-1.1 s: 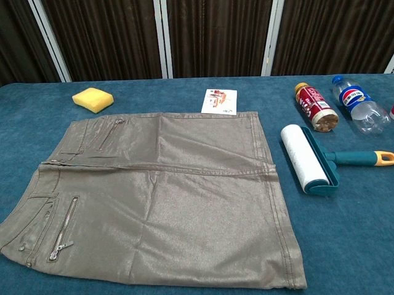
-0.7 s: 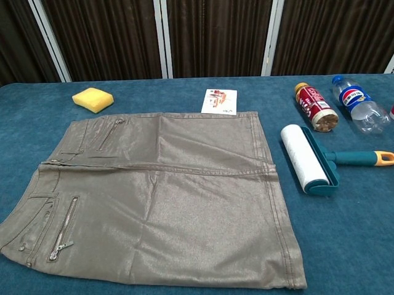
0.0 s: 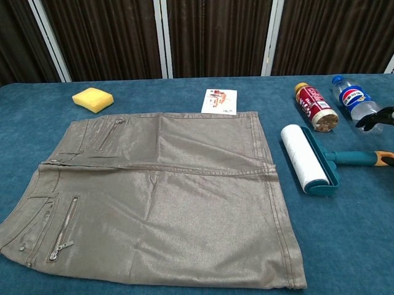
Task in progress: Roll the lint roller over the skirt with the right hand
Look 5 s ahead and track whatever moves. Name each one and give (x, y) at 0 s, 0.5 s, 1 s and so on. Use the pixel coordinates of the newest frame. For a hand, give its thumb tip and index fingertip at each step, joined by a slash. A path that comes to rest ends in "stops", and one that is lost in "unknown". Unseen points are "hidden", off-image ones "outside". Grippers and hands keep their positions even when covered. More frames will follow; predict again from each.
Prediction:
teal lint roller: (325, 160) (325, 160) (322, 158) (297, 153) (257, 147) (186, 188) (168, 205) (210, 178) (229, 166) (184, 202) (176, 210)
right robot hand: (382, 159)/(356, 126) (364, 164)/(338, 140) (357, 160)/(336, 145) (333, 147)/(315, 136) (296, 132)/(276, 122) (228, 156)/(207, 148) (207, 167)/(185, 160) (244, 147)/(226, 141) (260, 134)/(242, 128) (214, 163)/(196, 157) (203, 170)/(185, 163)

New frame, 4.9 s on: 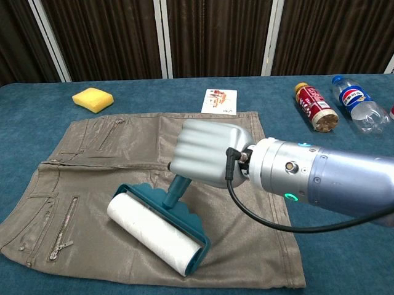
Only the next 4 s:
teal lint roller: (164, 218) (225, 178) (227, 180) (192, 200) (184, 204) (246, 170) (295, 160) (318, 155) (322, 155)
right robot hand: (190, 176)/(172, 169) (255, 145)/(238, 139) (260, 148)/(241, 142) (226, 162)/(207, 157) (216, 168)/(198, 162) (275, 140)/(259, 134) (330, 138)/(311, 130) (376, 155)/(328, 122) (392, 119)/(354, 91)

